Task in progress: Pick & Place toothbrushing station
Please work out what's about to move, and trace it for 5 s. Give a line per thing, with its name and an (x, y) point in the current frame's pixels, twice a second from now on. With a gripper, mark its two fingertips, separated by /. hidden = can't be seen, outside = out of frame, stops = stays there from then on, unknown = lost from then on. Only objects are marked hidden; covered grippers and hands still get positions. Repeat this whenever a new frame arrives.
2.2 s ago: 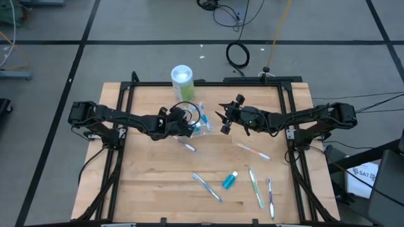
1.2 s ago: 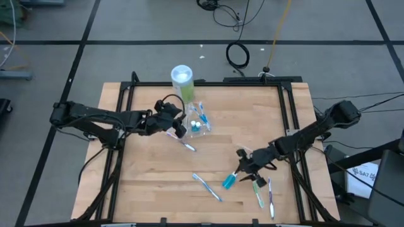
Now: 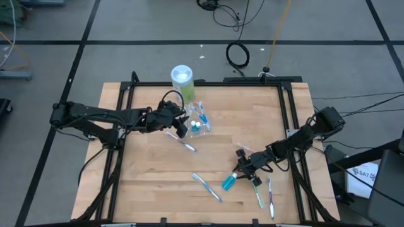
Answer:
teal bottle with white cap: (229, 182) (229, 182) (219, 182) (208, 162) (203, 142) (199, 126) stops
robot's left gripper: (185, 112)/(189, 116) (185, 112)/(189, 116) (182, 109)/(186, 113) (175, 104)/(178, 109) (175, 103)/(177, 109) (170, 97)/(174, 102) (170, 97)/(174, 103) (169, 98)/(173, 103) (170, 98)/(173, 103) (170, 99)/(174, 105) (171, 102)/(174, 107)
robot's right gripper: (236, 179)/(233, 173) (236, 179)/(234, 176) (226, 179)/(224, 176) (211, 148)/(209, 145) (207, 124)/(205, 121) (208, 122)/(205, 121) (206, 122)/(203, 120) (208, 123)/(204, 121) (203, 123)/(201, 118) (227, 124)/(228, 118) (245, 153)/(247, 148)

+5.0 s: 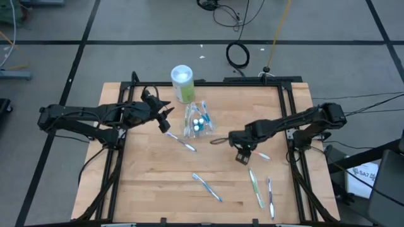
orange and white toothbrush: (254, 151) (252, 149) (246, 147) (244, 147) (243, 146) (242, 145) (232, 143) (218, 132) (211, 121) (211, 116) (210, 117)
robot's left gripper: (171, 102)/(174, 107) (175, 114)/(177, 120) stops
robot's right gripper: (245, 153)/(247, 148) (246, 153)/(248, 148) (241, 152)/(242, 146) (237, 144)/(238, 139) (236, 146)/(237, 141) (236, 145)/(236, 142) (232, 144)/(232, 143) (210, 124)/(210, 124) (208, 110)/(208, 110) (212, 110)/(212, 110) (212, 117)/(212, 117)

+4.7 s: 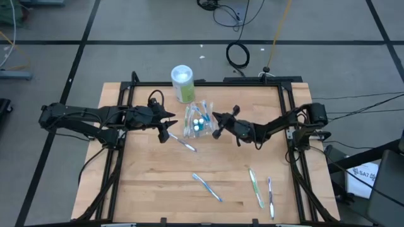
purple and white toothbrush: (181, 141) (181, 141) (181, 141) (181, 141) (181, 141) (181, 141) (181, 141) (181, 141) (183, 142) (184, 142) (186, 158)
robot's left gripper: (175, 115)/(178, 120) (175, 115)/(178, 120) (174, 116)/(177, 121) (168, 129)/(170, 134) (164, 134)/(166, 139) (164, 131)/(165, 137) (171, 134)/(171, 140) (174, 135)/(174, 140) (175, 137)/(175, 143) (175, 142)/(175, 142) (179, 157)/(179, 158)
robot's right gripper: (212, 114)/(212, 114) (212, 117)/(212, 117) (211, 117)/(214, 114) (211, 117)/(215, 112) (212, 119)/(216, 113) (212, 119)/(216, 113) (212, 119)/(216, 113) (212, 119)/(216, 113) (212, 119)/(216, 113) (210, 123)/(213, 118) (207, 132)/(209, 126)

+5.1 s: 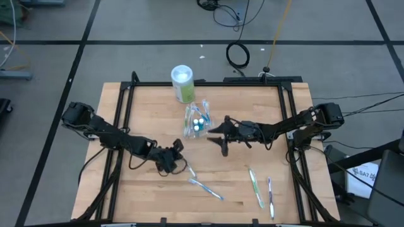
purple and white toothbrush: (186, 163) (195, 157) (196, 151) (198, 147) (199, 145) (199, 142) (199, 141) (199, 132) (201, 130) (203, 128) (200, 127)
robot's left gripper: (182, 157)/(182, 157) (190, 151)/(190, 152) (192, 147)/(192, 147) (196, 142)/(196, 142) (197, 142)/(197, 142) (197, 140)/(197, 140) (197, 141)/(197, 141) (195, 139)/(195, 141) (184, 124)/(185, 129) (198, 120)/(199, 124) (201, 124)/(202, 128)
robot's right gripper: (207, 138)/(208, 132) (210, 141)/(211, 136) (209, 140)/(210, 136) (201, 145)/(202, 141) (195, 150)/(194, 145) (195, 145)/(194, 144) (195, 146)/(195, 144) (196, 136)/(196, 135) (203, 131)/(203, 130) (204, 131)/(204, 130) (202, 128)/(202, 126)

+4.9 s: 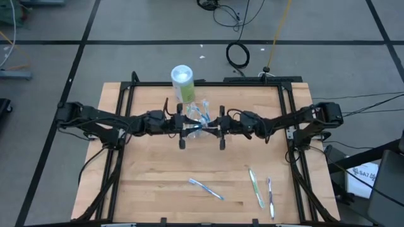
purple and white toothbrush: (201, 127) (198, 127) (196, 126) (195, 125) (194, 124) (193, 123) (190, 120) stops
robot's left gripper: (201, 124)/(202, 128) (203, 124)/(203, 128) (203, 122)/(203, 126) (203, 122)/(203, 125) (205, 122)/(205, 124) (205, 122)/(205, 123) (193, 112)/(193, 112) (191, 114)/(191, 114) (187, 116)/(188, 117) (185, 119)/(188, 121) (180, 120)/(182, 123)
robot's right gripper: (201, 128)/(202, 127) (201, 126)/(201, 125) (197, 126)/(197, 125) (197, 126)/(197, 124) (196, 126)/(196, 124) (197, 128)/(197, 124) (206, 123)/(207, 117) (213, 123)/(214, 117) stops

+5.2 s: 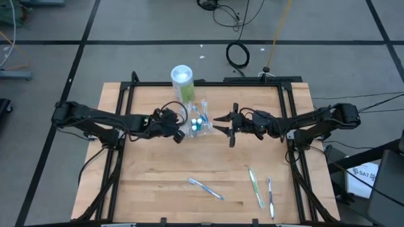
purple and white toothbrush: (271, 198) (271, 198) (271, 198) (271, 198) (272, 197) (273, 197) (267, 185) (258, 170) (233, 139) (213, 117) (210, 119)
robot's left gripper: (179, 120)/(182, 123) (180, 109)/(183, 112) (181, 103)/(184, 107) (181, 102)/(184, 106) (181, 102)/(184, 106) (182, 99)/(184, 102) (181, 99)/(184, 103) (181, 99)/(184, 103) (183, 101)/(186, 105) (188, 110)/(190, 115) (188, 113)/(189, 117)
robot's right gripper: (213, 126)/(214, 121) (208, 152)/(207, 144) (225, 161)/(227, 155) (268, 181)/(273, 178) (266, 188)/(271, 187) (270, 187)/(275, 186) (271, 179)/(272, 179) (254, 163)/(254, 163) (229, 134)/(229, 134) (214, 112)/(214, 112) (210, 116)/(210, 116)

